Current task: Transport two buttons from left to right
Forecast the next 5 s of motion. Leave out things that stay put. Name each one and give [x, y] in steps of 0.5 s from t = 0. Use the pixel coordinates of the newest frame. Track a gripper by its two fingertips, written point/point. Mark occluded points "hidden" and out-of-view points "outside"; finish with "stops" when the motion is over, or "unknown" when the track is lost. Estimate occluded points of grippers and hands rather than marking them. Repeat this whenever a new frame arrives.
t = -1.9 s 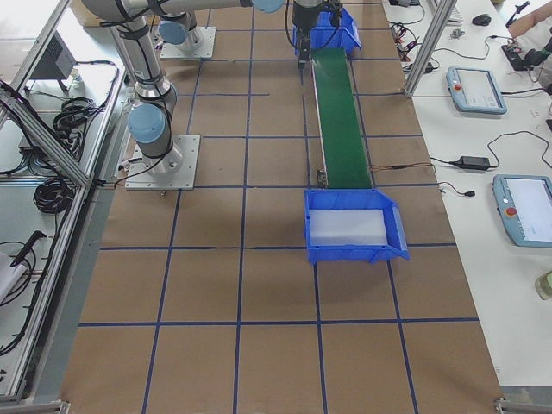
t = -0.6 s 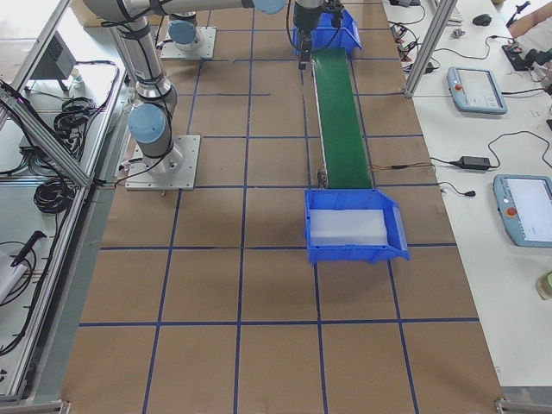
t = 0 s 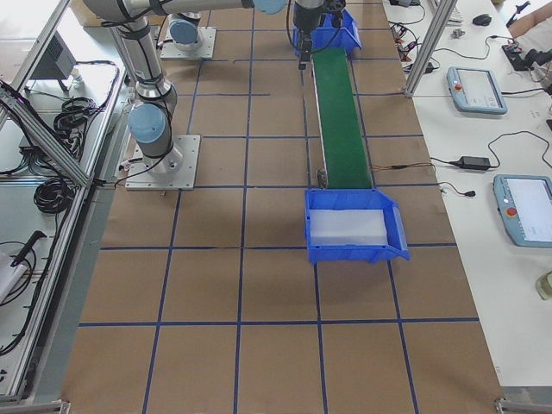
robot's left gripper: [312, 24]/[314, 34] [310, 32]/[312, 41] [312, 31]/[313, 34] [313, 9]/[314, 12] [324, 20]/[324, 23] [331, 46]/[332, 50] [332, 52]/[332, 56] [331, 27]/[333, 37] [330, 5]/[333, 15] [328, 20]/[330, 30] [325, 26]/[327, 36]

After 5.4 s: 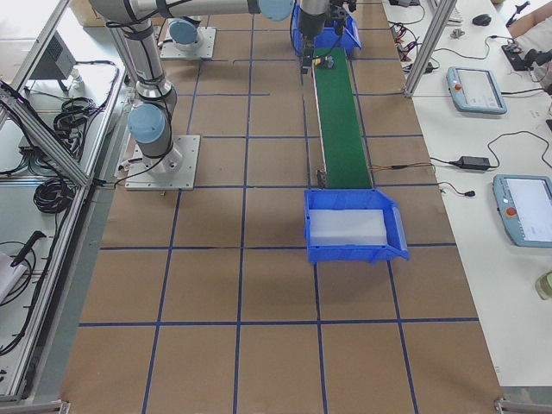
yellow push button: [323, 62] [324, 64] [325, 65] [325, 67] [325, 69] [325, 70] [325, 72] [326, 74] [326, 76] stops
robot's left gripper: [325, 29]/[327, 39] [326, 31]/[327, 36] [324, 9]/[325, 13] [314, 7]/[315, 12] [316, 23]/[317, 28] [322, 44]/[322, 49] [322, 45]/[323, 50] [322, 48]/[322, 54] [322, 32]/[321, 44] [309, 8]/[308, 20] [298, 3]/[296, 15]

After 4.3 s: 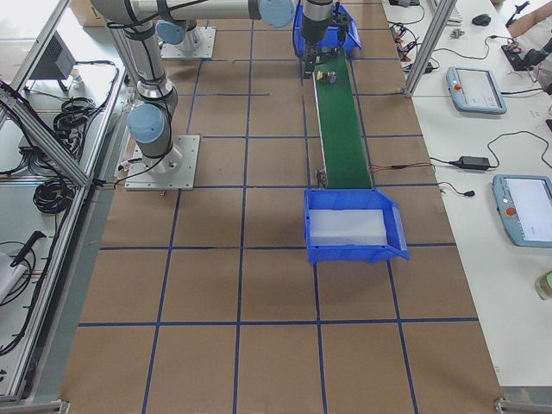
yellow push button: [326, 77] [326, 79] [327, 81] [327, 83] [328, 85] [328, 87] [328, 89] [329, 91] [329, 94] stops
red push button: [330, 53] [331, 54] [331, 55] [331, 57] [331, 58] [332, 60] [332, 63] [332, 65] [333, 66] stops
robot's left gripper: [315, 18]/[315, 30] [302, 5]/[300, 17] outside/[297, 9] outside/[296, 3] stops
robot's right gripper: [307, 60]/[307, 78] [308, 61]/[307, 79] [308, 61]/[307, 80] [308, 62]/[307, 80] [308, 62]/[307, 80] [307, 63]/[307, 81] [307, 63]/[307, 81] [307, 63]/[307, 81] [307, 65]/[306, 83] [314, 66]/[314, 86] [328, 82]/[327, 101]

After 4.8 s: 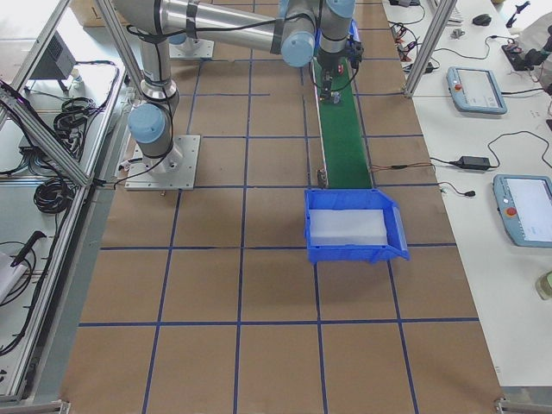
yellow push button: [329, 97] [330, 99] [331, 101] [331, 103] [334, 105] [337, 107] [340, 125] [343, 160] [347, 195] [346, 214] [345, 232]
red push button: [333, 69] hidden hidden hidden hidden hidden hidden hidden [336, 85] [337, 88] [337, 90]
robot's right gripper: [323, 77]/[323, 97] [332, 85]/[332, 104] [339, 93]/[339, 111] [337, 95]/[336, 111] [334, 97]/[333, 111] [335, 104]/[335, 110] [346, 109]/[346, 115] [351, 155]/[352, 163] [349, 191]/[351, 200] [350, 211]/[352, 220] [347, 228]/[349, 238]

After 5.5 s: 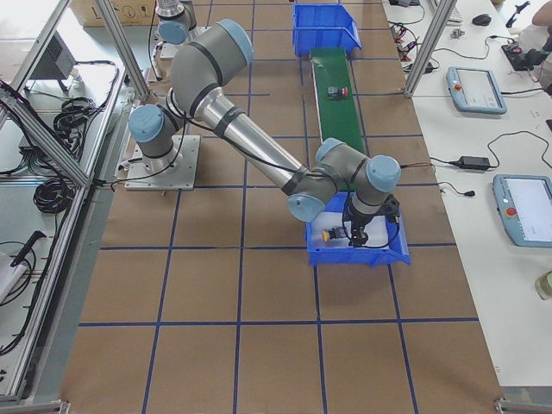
red push button: [337, 92] [338, 95] [338, 97] [339, 99] hidden hidden [340, 106] [341, 109] [342, 110] [345, 112] [348, 114]
robot's right gripper: [347, 223]/[352, 244] [354, 203]/[361, 228] [356, 160]/[365, 182] [350, 121]/[359, 140] [343, 114]/[350, 133] [339, 108]/[344, 126] [338, 108]/[342, 126] [339, 104]/[343, 121] [338, 102]/[340, 120] [336, 107]/[338, 123] [339, 112]/[340, 122]

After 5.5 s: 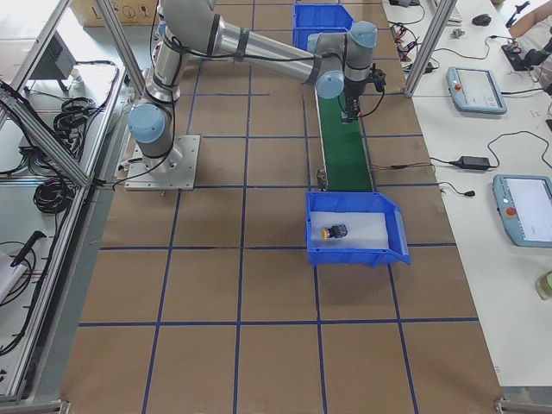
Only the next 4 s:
red push button: [352, 116] [360, 150] [367, 183] [362, 206] [359, 227] [363, 230] [364, 232] [365, 234] [366, 236]
robot's right gripper: [348, 114]/[349, 121] [365, 134]/[368, 142] [363, 182]/[366, 192] [354, 213]/[358, 224] [353, 221]/[357, 232] [357, 223]/[361, 234] [357, 212]/[365, 235] [353, 175]/[361, 200] [341, 96]/[344, 116]

